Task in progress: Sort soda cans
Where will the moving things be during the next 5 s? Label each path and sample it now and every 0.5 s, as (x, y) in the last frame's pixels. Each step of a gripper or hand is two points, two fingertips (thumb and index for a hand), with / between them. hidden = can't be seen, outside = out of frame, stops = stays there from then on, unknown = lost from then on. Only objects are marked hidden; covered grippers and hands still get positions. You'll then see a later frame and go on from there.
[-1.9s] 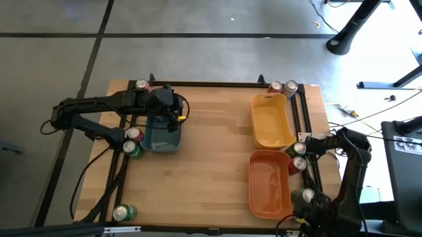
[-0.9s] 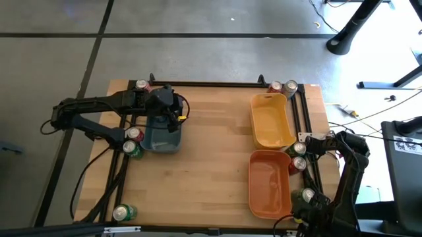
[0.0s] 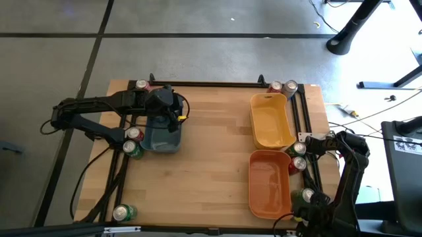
silver soda can: hidden hidden hidden hidden hidden (269, 219) (249, 186) (229, 154) (220, 139) stops
robot's left gripper: (184, 100)/(188, 117) (184, 100)/(188, 117) (184, 100)/(188, 117) (184, 100)/(188, 117) (185, 100)/(189, 116) (185, 100)/(189, 117) (184, 108)/(187, 126) (178, 116)/(181, 133) stops
robot's right gripper: (301, 223)/(309, 206) (298, 225)/(307, 209) (298, 226)/(305, 212) (299, 229)/(305, 216) outside/(305, 228) (260, 222)/(264, 207) (231, 169)/(234, 155) (224, 147)/(227, 135) (222, 144)/(225, 132) (219, 145)/(223, 131) (226, 140)/(229, 125)

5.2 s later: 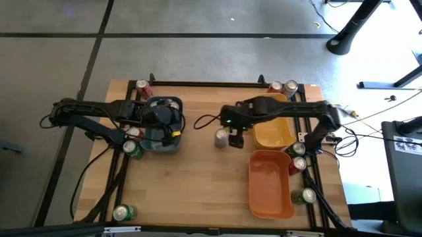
silver soda can: (221, 138) (221, 138) (221, 138) (221, 138) (221, 138) (221, 138) (221, 137) (220, 136) (211, 130) (186, 118) (169, 117)
robot's left gripper: (180, 115)/(183, 132) (201, 117)/(204, 134) (221, 123)/(225, 138) (223, 125)/(228, 140) (223, 128)/(228, 142) (220, 129)/(225, 142) (221, 129)/(225, 142) (222, 130)/(226, 141) (214, 118)/(219, 130) (186, 108)/(194, 119) (167, 112)/(175, 121)
robot's right gripper: (230, 137)/(233, 121) (236, 135)/(240, 119) (239, 139)/(243, 124) (239, 144)/(243, 128) (238, 143)/(243, 128) (238, 143)/(242, 128) (237, 142)/(242, 127) stops

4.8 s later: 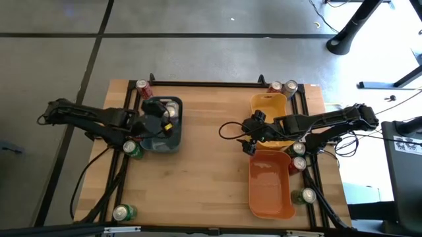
silver soda can: (169, 116) (169, 120) (169, 124) (169, 126) stops
human hand: outside outside outside outside outside outside outside outside (297, 227)/(319, 225) outside (316, 235)/(337, 216)
robot's left gripper: (169, 107)/(178, 117) (168, 117)/(177, 124) (168, 119)/(176, 126) (167, 119)/(177, 128) (165, 110)/(175, 121) (162, 104)/(172, 115) (161, 99)/(172, 111) (163, 99)/(173, 112) stops
robot's right gripper: (237, 139)/(242, 124) (236, 139)/(241, 124) (235, 139)/(241, 124) (235, 139)/(241, 124) (235, 139)/(241, 124) (246, 100)/(259, 89) (268, 73)/(284, 69) (279, 70)/(294, 68) (281, 67)/(296, 64) (289, 81)/(301, 70) (286, 87)/(297, 76)

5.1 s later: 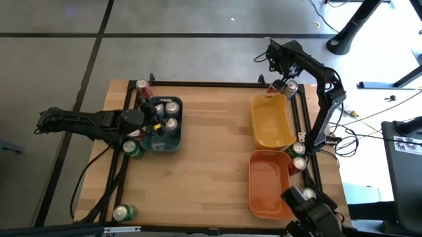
silver soda can: (289, 90) (289, 90) (289, 90) (289, 90) (291, 89) (292, 89) (291, 89) (288, 88) (289, 87) (288, 81) (287, 75)
human hand: (316, 235)/(337, 216) (314, 233)/(333, 211) (313, 233)/(330, 209) (311, 233)/(328, 209) (310, 232)/(327, 210) (309, 233)/(327, 210) (310, 233)/(329, 209) (309, 232)/(328, 209) (309, 232)/(327, 208) (309, 230)/(328, 206) (310, 228)/(328, 203)

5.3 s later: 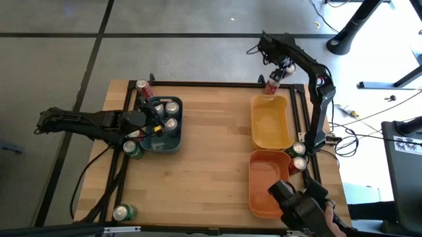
silver soda can: (287, 71) (260, 91) (234, 111) (216, 132) (218, 140) (215, 140) stops
robot's left gripper: (162, 103)/(171, 116) (162, 103)/(171, 116) (165, 107)/(173, 120) (170, 115)/(177, 129) (171, 115)/(177, 129) (172, 115)/(178, 129) (172, 115)/(178, 129) (172, 115)/(178, 129) (172, 115)/(178, 129) (184, 119)/(189, 133) (202, 123)/(207, 138)
robot's right gripper: (286, 74)/(293, 64) (259, 71)/(266, 61) (231, 99)/(234, 87) (224, 132)/(226, 120) (226, 141)/(227, 129) (224, 141)/(226, 130) (220, 143)/(223, 129) (215, 145)/(218, 131) (217, 145)/(219, 131) (226, 138)/(228, 123) (232, 136)/(237, 123)

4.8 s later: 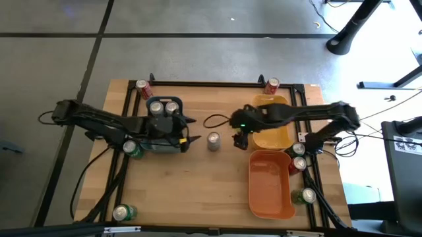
silver soda can: (214, 142) (214, 142) (214, 142) (214, 141) (210, 139) (194, 134) (175, 133) (168, 137) stops
robot's left gripper: (197, 122)/(201, 136) (211, 126)/(216, 141) (216, 132)/(220, 145) (217, 133)/(220, 144) (217, 131)/(220, 143) (196, 121)/(200, 133) (173, 120)/(177, 132) (169, 125)/(174, 136) (171, 129)/(176, 139) stops

